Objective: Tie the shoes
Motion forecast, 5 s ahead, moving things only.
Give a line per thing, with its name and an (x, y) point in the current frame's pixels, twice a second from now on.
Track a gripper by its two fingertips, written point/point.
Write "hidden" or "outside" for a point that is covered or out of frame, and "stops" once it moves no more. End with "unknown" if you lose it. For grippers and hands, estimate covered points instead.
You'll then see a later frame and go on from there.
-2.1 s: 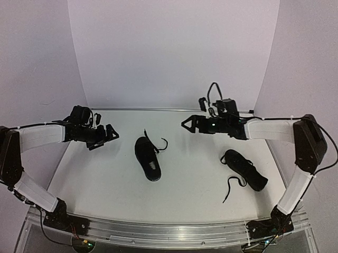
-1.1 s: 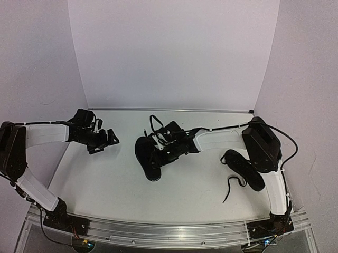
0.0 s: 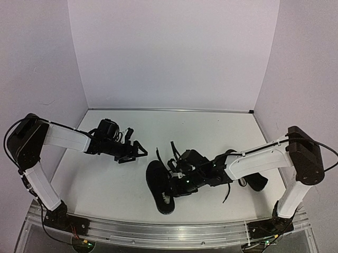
left gripper: (146, 155)/(147, 154) (159, 143)/(161, 142) (169, 160)/(173, 157) (173, 169)/(176, 168) (137, 142)/(139, 142) (128, 162)/(130, 161) (128, 164)/(129, 163) (129, 165)/(131, 164) (130, 174)/(131, 173) (137, 190)/(139, 189) (146, 183)/(147, 182)
right gripper: (167, 193)/(170, 192) (168, 162)/(172, 160) (188, 149)/(192, 147) (199, 144)/(203, 141) (179, 150)/(179, 147) (161, 153)/(160, 149) (160, 158)/(159, 155) (169, 159)/(169, 157) (179, 166)/(179, 164) (165, 192)/(165, 191) (168, 183)/(168, 181)

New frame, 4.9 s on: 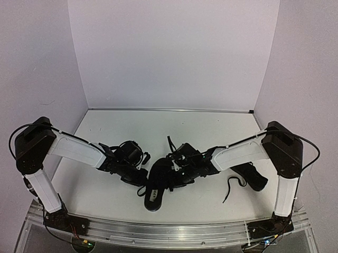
black lace-up shoe: (157, 183) (162, 178) stops
left gripper: (145, 185)/(146, 184) (148, 177)/(149, 176) (139, 167)/(140, 166) (119, 161)/(119, 160) (116, 154)/(117, 153) (125, 143)/(125, 142) (114, 157)/(114, 155) (110, 162)/(110, 160) (109, 165)/(109, 163) (118, 160)/(118, 158) (130, 153)/(130, 151)
right gripper: (167, 186)/(167, 184) (172, 173)/(172, 171) (180, 166)/(180, 165) (206, 161)/(205, 160) (216, 158)/(215, 156) (197, 137)/(196, 136) (138, 148)/(138, 147) (124, 163)/(124, 161) (128, 164)/(128, 162) (138, 164)/(138, 162) (148, 166)/(149, 163)

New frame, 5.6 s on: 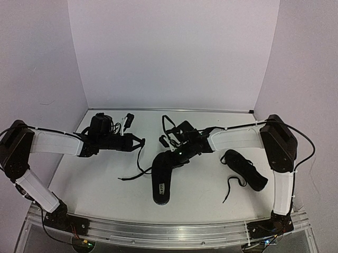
left gripper: (144, 144)/(144, 143) (151, 148)/(151, 146) (158, 159)/(158, 158) (154, 175)/(156, 172) (160, 174)/(160, 173) (161, 173)/(162, 172) (162, 176)/(162, 175) (161, 183)/(163, 180) (161, 184)/(163, 181) (160, 183)/(162, 180) (157, 175)/(159, 172)
right gripper: (161, 168)/(161, 165) (161, 168)/(160, 166) (161, 169)/(160, 166) (161, 170)/(161, 167) (161, 170)/(161, 167) (166, 170)/(165, 168) (170, 171)/(170, 169) (168, 176)/(168, 173) stops

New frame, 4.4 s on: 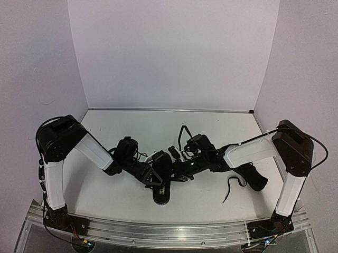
left gripper: (161, 184)/(163, 181) (158, 177)/(160, 174) (150, 169)/(151, 166) (143, 175)/(145, 173) (148, 179)/(149, 177) (149, 182)/(150, 181) (145, 152)/(145, 151) (124, 153)/(124, 151) (110, 158)/(110, 157) (106, 163)/(106, 162) (112, 162)/(112, 160)
right gripper: (167, 179)/(167, 177) (167, 177)/(168, 175) (170, 175)/(170, 174) (172, 174)/(172, 172) (172, 173)/(172, 172) (173, 173)/(173, 172) (184, 157)/(184, 155) (206, 164)/(206, 163) (218, 174)/(218, 173) (215, 181)/(215, 179) (183, 178)/(184, 176)

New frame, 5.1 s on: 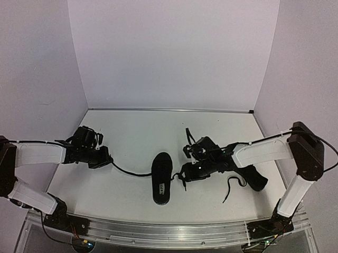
left gripper: (112, 162)/(112, 160) (113, 162)/(113, 160) (114, 162)/(114, 160) (114, 161)/(114, 160) (113, 160)/(113, 158) (110, 161)/(110, 160) (108, 163)/(108, 162) (106, 167)/(106, 165) (105, 150)/(105, 149) (106, 155)/(107, 153) (107, 163)/(110, 161)
right gripper: (179, 178)/(180, 176) (174, 182)/(173, 178) (178, 181)/(176, 177) (183, 186)/(181, 183) (192, 186)/(190, 184) (205, 188)/(204, 186) (206, 188)/(205, 186) (199, 186)/(198, 184) (208, 174)/(207, 172) (207, 180)/(205, 175) (204, 188)/(201, 181)

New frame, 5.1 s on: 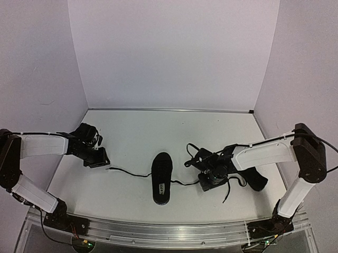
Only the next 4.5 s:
left gripper: (107, 165)/(110, 163) (109, 147)/(116, 143) (118, 151)/(126, 147) (130, 183)/(141, 181) (138, 179)/(144, 177) (141, 177)/(145, 176) (145, 173)/(147, 172) (149, 169)/(150, 168) (152, 167)/(153, 165) (156, 164)/(157, 162)
right gripper: (204, 190)/(200, 182) (191, 172)/(187, 163) (178, 156)/(172, 149) (175, 152)/(172, 148) (183, 147)/(181, 144) (184, 147)/(183, 144) (183, 150)/(182, 147) (177, 155)/(175, 152) (168, 160)/(167, 157) (159, 164)/(158, 161)

